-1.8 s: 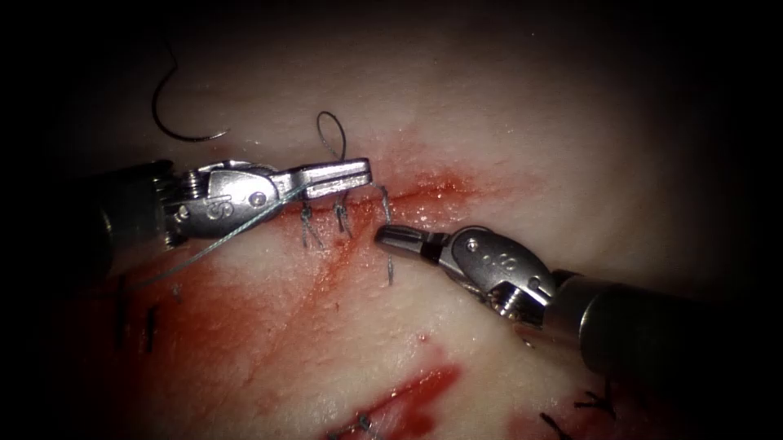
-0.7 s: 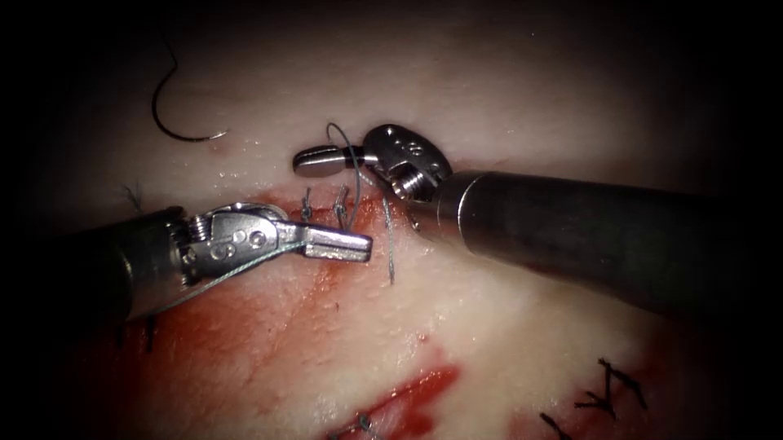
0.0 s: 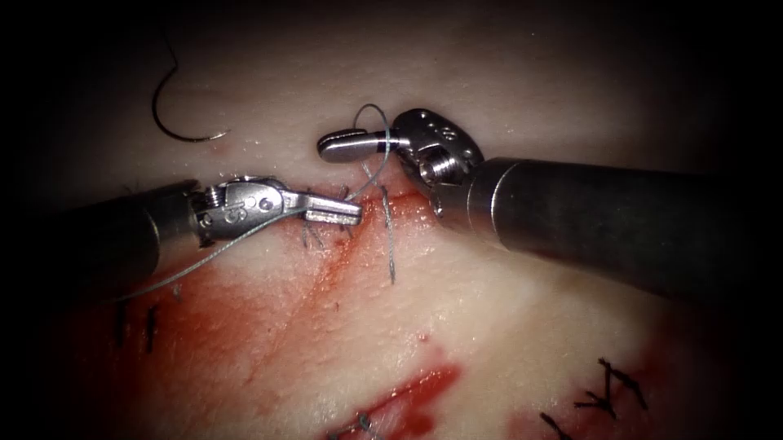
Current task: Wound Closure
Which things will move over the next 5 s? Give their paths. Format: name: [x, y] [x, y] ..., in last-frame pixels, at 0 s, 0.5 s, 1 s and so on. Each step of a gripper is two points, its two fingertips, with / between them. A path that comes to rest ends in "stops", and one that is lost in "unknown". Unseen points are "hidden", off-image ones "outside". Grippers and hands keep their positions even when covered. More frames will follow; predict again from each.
curved suture needle: [172, 115] [172, 115] [172, 115] [172, 115] [172, 115] [172, 115] [172, 115] [181, 113] [187, 104] [186, 98] [186, 97]
blue-green suture thread: [292, 216] [278, 218] [273, 220] [276, 222] [276, 225] [280, 252] [302, 307] [353, 313] [369, 311] [369, 308] [371, 303]
left gripper: [361, 209]/[358, 221] [368, 189]/[365, 199] [372, 182]/[370, 193] [373, 188]/[372, 199] [369, 193]/[368, 204] [365, 229]/[363, 240] [361, 302]/[359, 313] [367, 403]/[364, 414] outside outside outside
right gripper: [319, 143]/[322, 153] [346, 195]/[351, 204] [352, 232]/[376, 252] [356, 248]/[399, 276] [358, 262]/[407, 288] [369, 271]/[379, 279] [364, 244]/[373, 251] [367, 204]/[377, 211] [374, 177]/[383, 185] [369, 168]/[377, 177] [362, 151]/[377, 171]

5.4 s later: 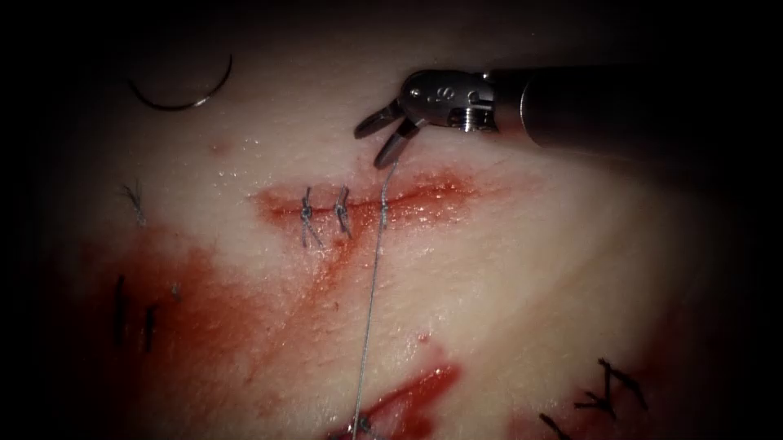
blue-green suture thread: [372, 299] [377, 290] [350, 328] [321, 306] [287, 229] [264, 174] [257, 167] [261, 193] [274, 237] [299, 294] [312, 309]
short frayed suture piece: [395, 163] [404, 152] stops
left gripper: outside outside [433, 326]/[429, 345] [434, 290]/[429, 307] [408, 217]/[403, 232] [382, 153]/[377, 167] [362, 127]/[358, 141] [365, 131]/[363, 143] [379, 150]/[378, 160] [381, 198]/[384, 206] [385, 210]/[390, 218]
right gripper: [356, 134]/[378, 166] [385, 83]/[398, 133] [387, 133]/[393, 193] [317, 180]/[317, 191] [299, 222]/[302, 233] [289, 250]/[294, 262] [312, 227]/[316, 240] [335, 185]/[343, 220] [350, 154]/[362, 214] [366, 152]/[370, 203] [381, 155]/[376, 194]

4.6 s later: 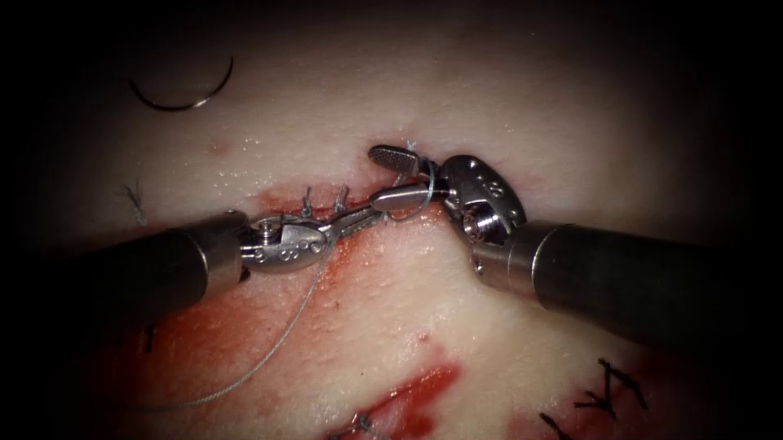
blue-green suture thread: [303, 306] [314, 310] [324, 315] [330, 318] [331, 319] [287, 279] [279, 196] [270, 156] [262, 136] [266, 144] [267, 155]
left gripper: [382, 208]/[385, 215] [386, 211]/[391, 219] [391, 214]/[396, 223] [395, 216]/[400, 225] [395, 218]/[400, 227] [350, 172]/[355, 183] [344, 67]/[350, 80] outside outside outside outside
right gripper: [369, 152]/[372, 200] [384, 156]/[377, 192] [399, 160]/[382, 184] [408, 153]/[385, 171] [397, 156]/[389, 165] [392, 163]/[386, 171] [384, 181]/[379, 191] [380, 204]/[375, 214] [377, 224]/[372, 235] [371, 231]/[366, 243] [373, 243]/[364, 272]

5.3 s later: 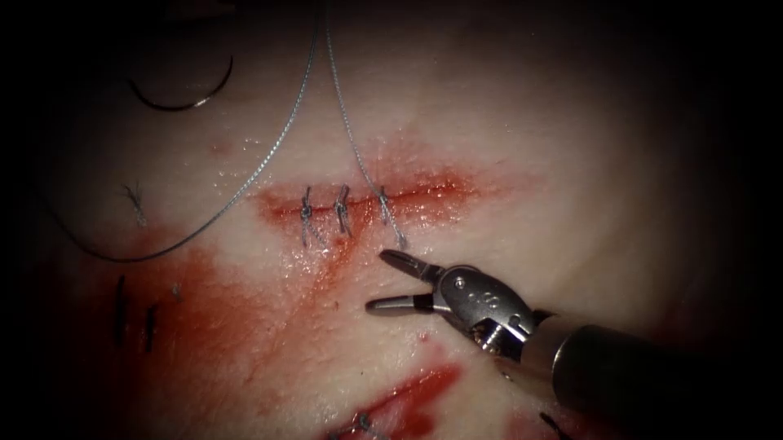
blue-green suture thread: [264, 165] [274, 185] [269, 166] [268, 160] [271, 164] [270, 173] [249, 174] [299, 273] [428, 354] [468, 365] [456, 366]
left gripper: outside [379, 0]/[385, 0] [382, 0]/[389, 0] [380, 0]/[387, 0] [394, 0]/[401, 0] [407, 0]/[415, 1] [387, 0]/[394, 0] [446, 113]/[454, 125] [525, 328]/[529, 342] [430, 359]/[428, 433] [366, 297]/[363, 397]
right gripper: [382, 253]/[367, 307] [393, 202]/[376, 258] [384, 160]/[368, 210] [363, 153]/[347, 202] [340, 145]/[325, 194] [324, 139]/[309, 190] [341, 136]/[325, 192] [455, 118]/[439, 173] [510, 110]/[494, 162] [499, 113]/[482, 166] [496, 114]/[478, 168]

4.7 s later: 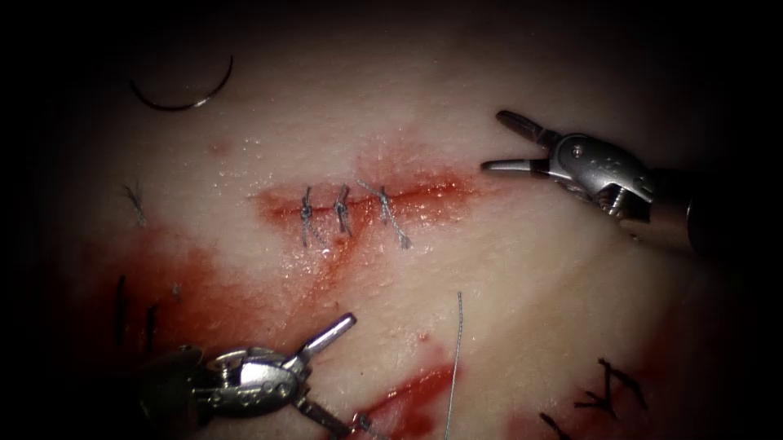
left gripper: [354, 318]/[347, 434] [374, 282]/[373, 373] [394, 247]/[398, 313] [410, 222]/[418, 259] [405, 230]/[410, 239] [382, 219]/[385, 229] [390, 221]/[394, 231] [395, 224]/[399, 233] [395, 228]/[398, 238] [395, 232]/[398, 242] [383, 236]/[386, 246]
right gripper: [498, 114]/[481, 167] [494, 115]/[477, 168] [490, 115]/[473, 169] [485, 117]/[468, 171] [469, 129]/[457, 183] [427, 161]/[433, 219] [361, 185]/[369, 238] [341, 193]/[352, 246] [337, 196]/[350, 247] [332, 198]/[348, 249] [340, 194]/[352, 247]

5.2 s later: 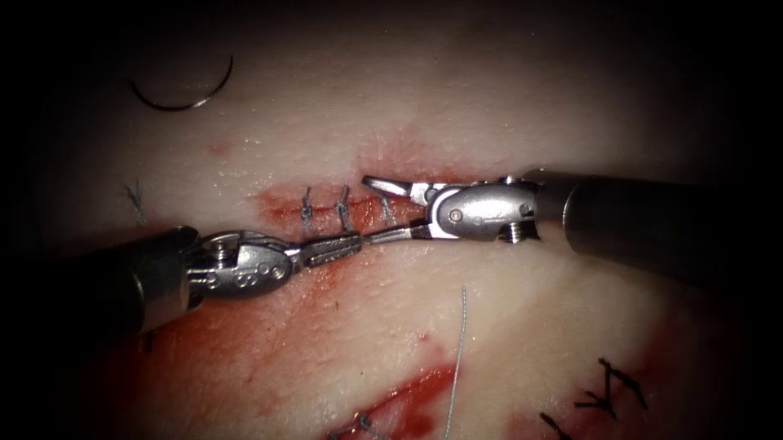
curved suture needle: [186, 97] [186, 97] [186, 97] [186, 97] [186, 97] [186, 97] [186, 97] [186, 97] [199, 100] [235, 110] [325, 141]
short frayed suture piece: [361, 242] [235, 213] [234, 243] [228, 237] [228, 235] [228, 235] [228, 235] [228, 235] [228, 235] [228, 235] hidden
left gripper: [360, 237]/[362, 248] [234, 205]/[239, 218] [235, 226]/[241, 255] [197, 211]/[214, 266] [191, 109]/[237, 198] [228, 71]/[257, 116] [221, 70]/[245, 109] [214, 69]/[232, 102] [227, 81]/[239, 104] [266, 106]/[271, 119] [353, 147]/[356, 161]
right gripper: [363, 180]/[363, 241] [427, 145]/[420, 208] [418, 149]/[409, 211] [414, 153]/[404, 216] [427, 160]/[421, 226] [504, 130]/[491, 194] [495, 133]/[482, 198] [486, 136]/[473, 201] [482, 138]/[470, 204] [487, 139]/[476, 204] [509, 137]/[501, 196]

